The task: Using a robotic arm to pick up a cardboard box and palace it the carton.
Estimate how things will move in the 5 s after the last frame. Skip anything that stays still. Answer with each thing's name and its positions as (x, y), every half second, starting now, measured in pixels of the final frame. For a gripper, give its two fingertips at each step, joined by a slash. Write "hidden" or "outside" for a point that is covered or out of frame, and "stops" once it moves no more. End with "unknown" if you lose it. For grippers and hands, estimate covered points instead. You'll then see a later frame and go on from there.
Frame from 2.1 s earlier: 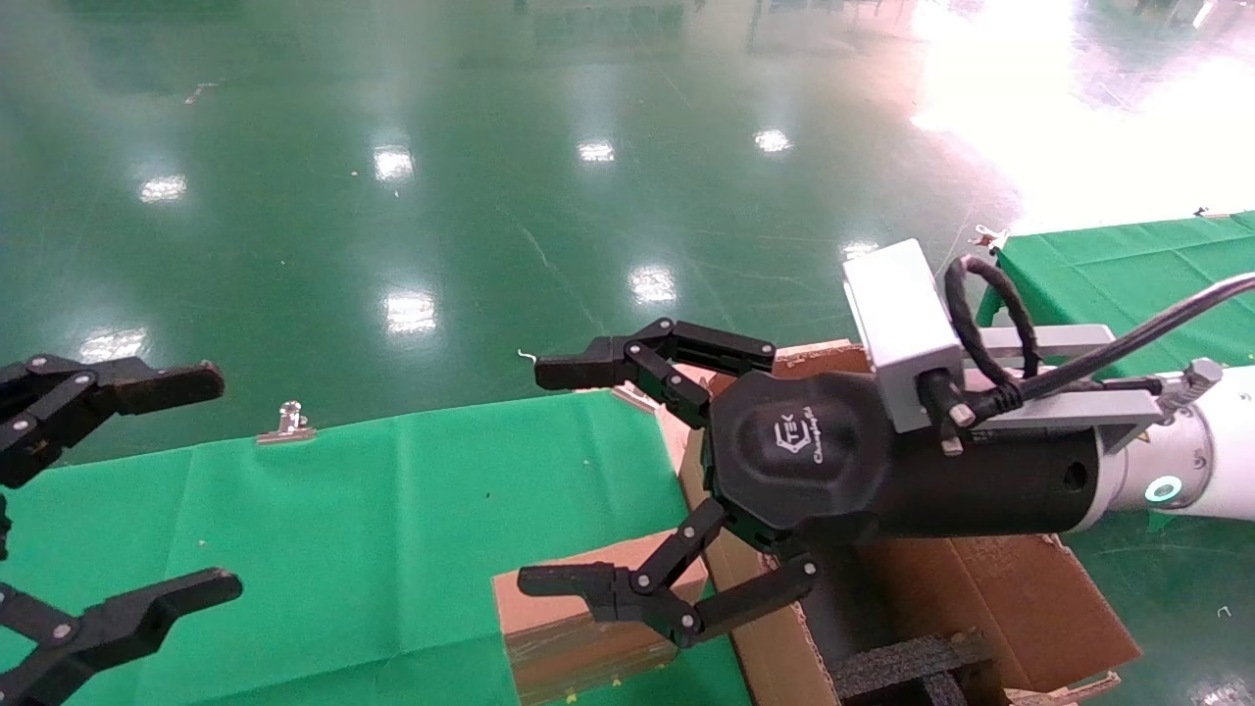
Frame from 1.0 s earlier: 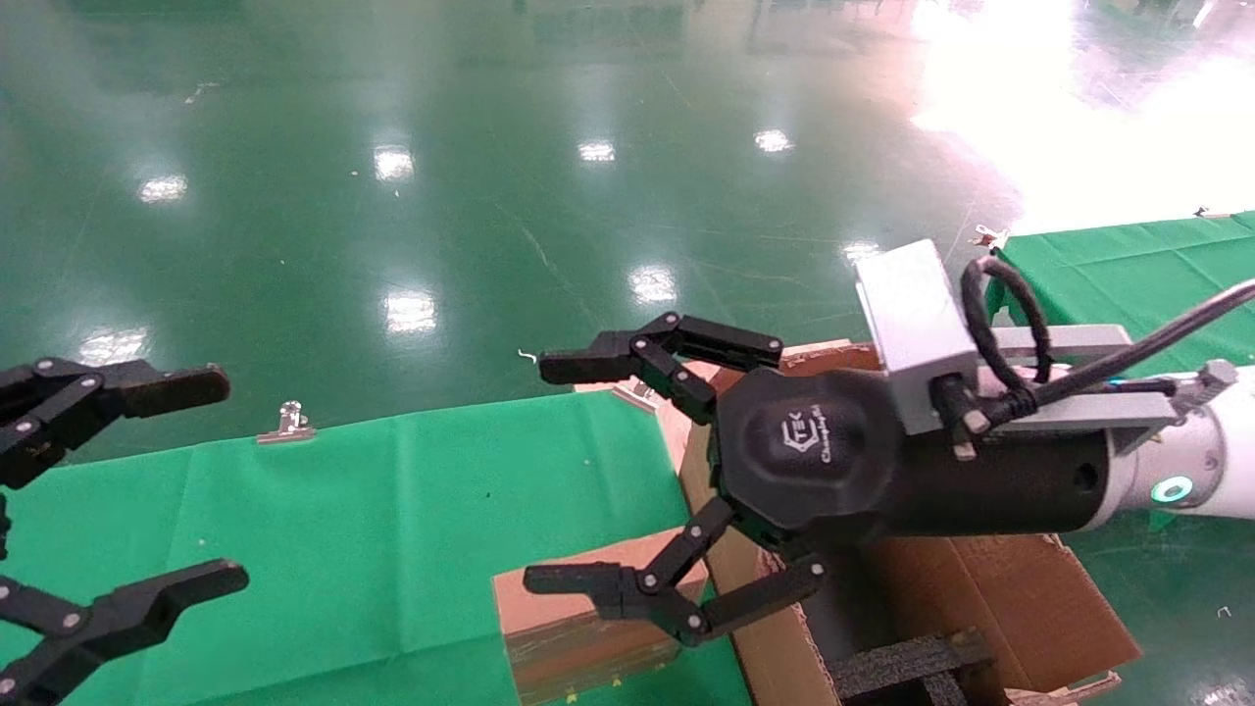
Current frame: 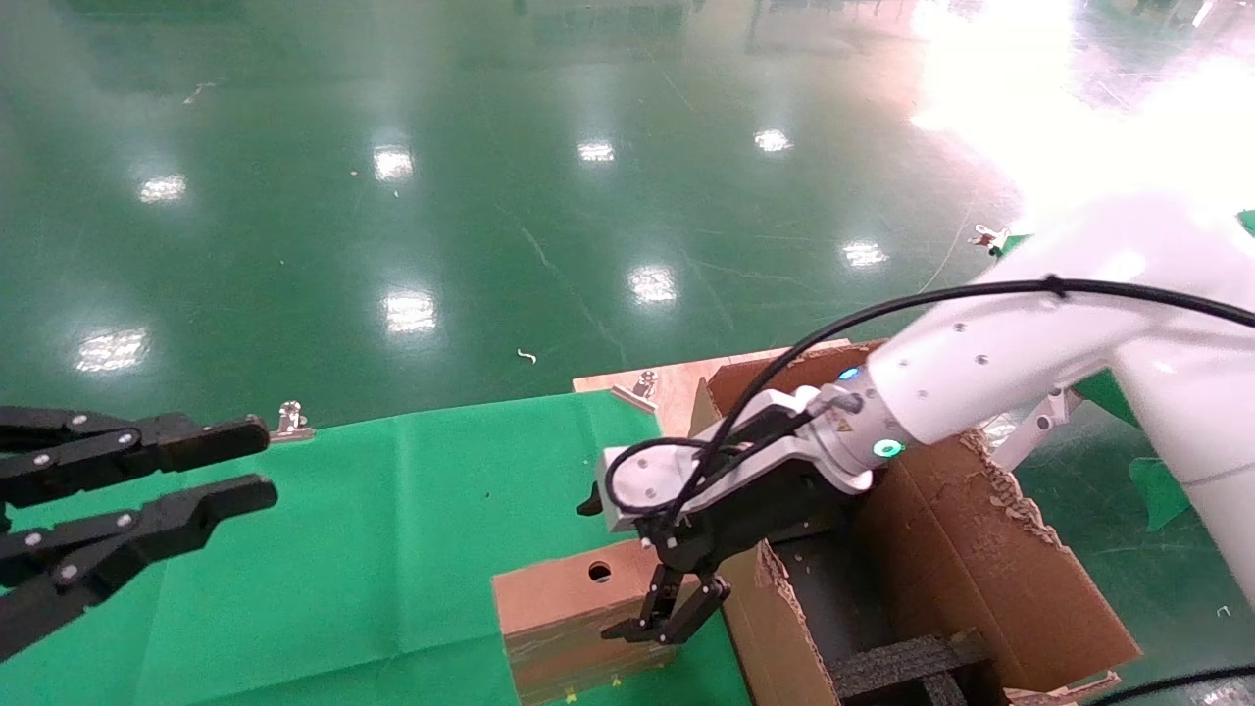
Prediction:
small brown cardboard box: (596, 616) (596, 616) (596, 616) (597, 616) (600, 614) (710, 514) (828, 407) (916, 398) (948, 461) (947, 486) (978, 489)
robot's left gripper: (118, 524)/(111, 457) (121, 501)/(118, 476) (119, 520)/(112, 459) (100, 568)/(87, 429) (78, 600)/(65, 414) stops
robot's right gripper: (614, 627)/(590, 530) (647, 627)/(612, 539) (651, 627)/(616, 545) (641, 618)/(617, 559) (628, 574)/(617, 544) (639, 376)/(633, 348) (799, 307)/(796, 280) (980, 412)/(980, 387) (978, 440)/(982, 418) (983, 468)/(998, 454) (985, 467)/(1001, 457)

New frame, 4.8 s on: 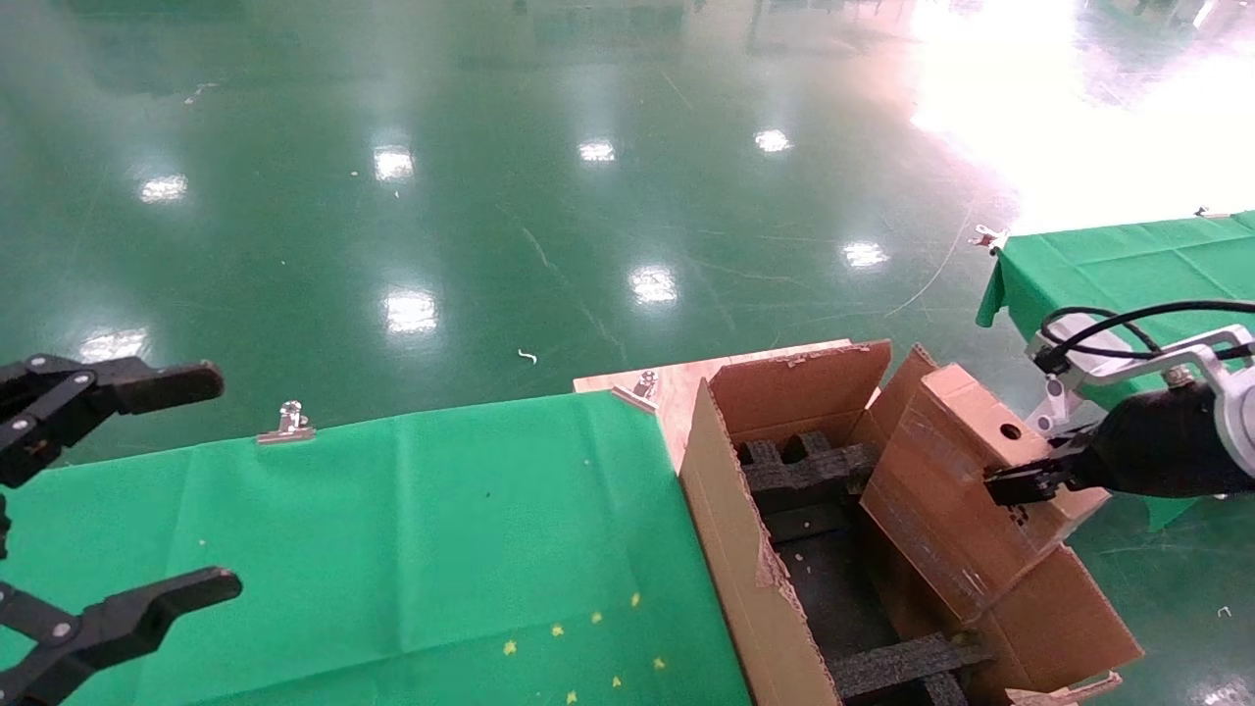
small brown cardboard box: (979, 490) (977, 487) (975, 484) (963, 490) (951, 500) (940, 515) (935, 529) (930, 542) (928, 547) (918, 545) (899, 560)
robot's right gripper: (989, 468)/(1006, 458) (986, 458)/(1004, 450) (992, 454)/(1012, 448) (978, 462)/(995, 458) (964, 473)/(979, 469) (948, 488)/(963, 484) (940, 512)/(954, 508) (927, 532)/(940, 528) (924, 542)/(938, 538) (921, 539)/(944, 532) (903, 496)/(951, 483)

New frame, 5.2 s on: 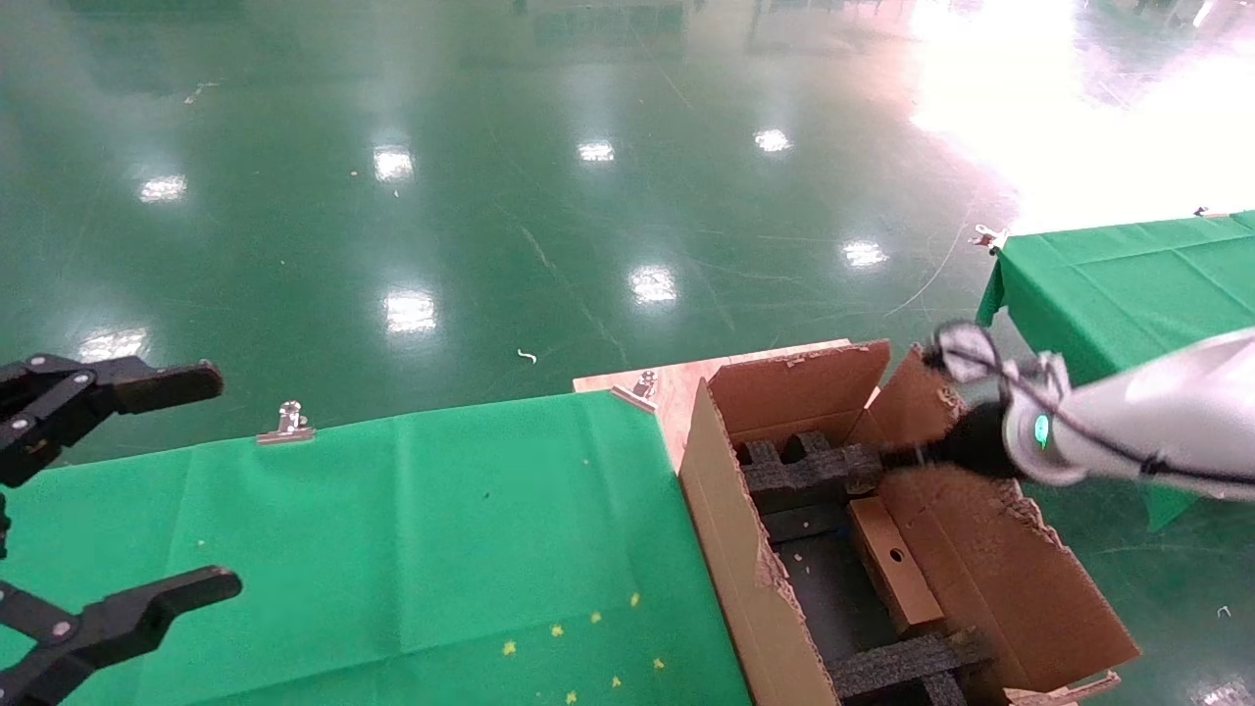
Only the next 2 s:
robot's right gripper: (884, 444)/(941, 429) (798, 304)/(866, 289) (735, 276)/(803, 265) (666, 346)/(726, 320) (588, 424)/(637, 372)

